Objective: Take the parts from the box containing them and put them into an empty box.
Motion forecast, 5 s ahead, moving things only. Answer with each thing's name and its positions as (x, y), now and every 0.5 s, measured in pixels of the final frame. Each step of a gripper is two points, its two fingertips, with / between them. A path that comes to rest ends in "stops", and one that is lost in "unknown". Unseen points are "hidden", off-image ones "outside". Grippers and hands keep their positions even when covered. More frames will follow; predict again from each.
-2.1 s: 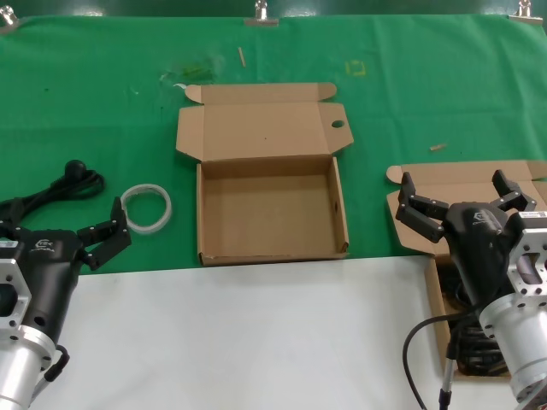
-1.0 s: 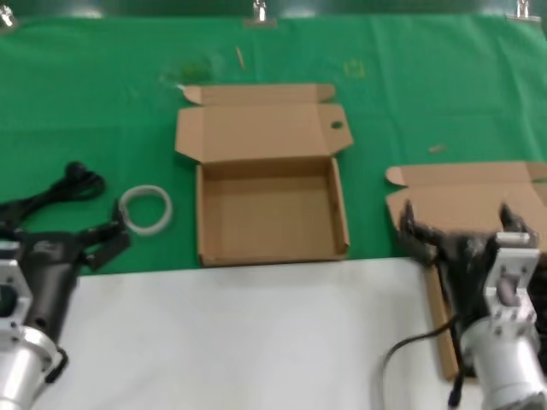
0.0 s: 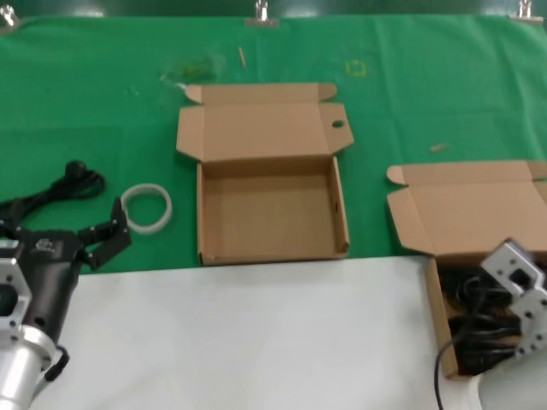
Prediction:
robot's right gripper: (531, 283)/outside (494, 296)/(543, 230) (508, 314)/outside (518, 313)/outside (512, 311)/outside (508, 305)/(545, 248) (515, 299)/(540, 262) (514, 289)/(523, 276) (520, 293)/(525, 287) (530, 280)/(534, 277) (533, 285)/(536, 282)

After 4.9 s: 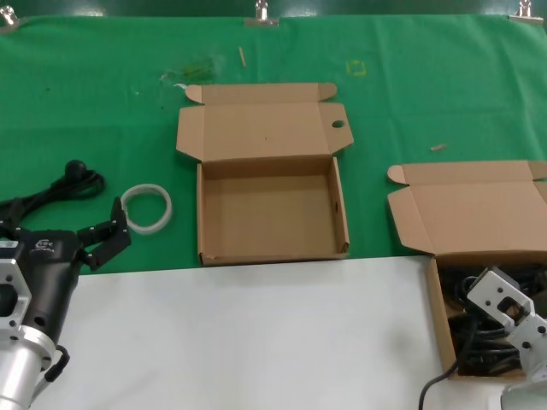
bundled black power cable: (509, 293) (509, 295) (509, 299) (507, 299) (507, 297) (508, 294) (510, 289) (518, 275) (516, 255) (391, 195) (308, 173)
robot's right gripper: (534, 281)/(537, 277) (515, 288)/(522, 280) (498, 300)/(518, 277) (503, 327)/(545, 280) (503, 319)/(545, 271) (508, 302)/(536, 268) (511, 297)/(526, 279) (517, 284)/(527, 274) (520, 264)/(531, 254) (397, 194)/(406, 182) (279, 183)/(287, 171)

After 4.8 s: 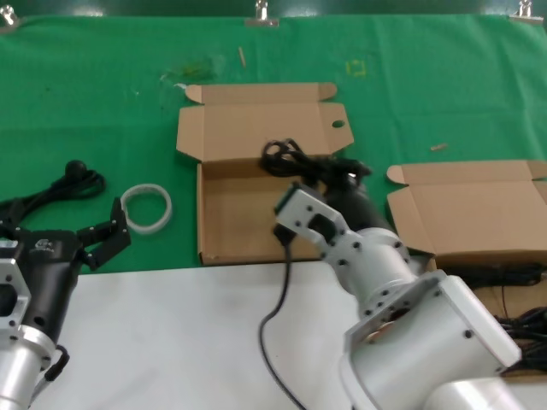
bundled black power cable: (312, 167) (301, 184) (284, 198) (258, 202) stops
robot's right gripper: (308, 176)/(316, 164) (280, 201)/(289, 189) (282, 207)/(293, 192) (283, 210)/(309, 178) (304, 189)/(361, 152) (330, 172)/(413, 143) (358, 162)/(449, 148) (383, 166)/(473, 163) (397, 177)/(484, 181) stops

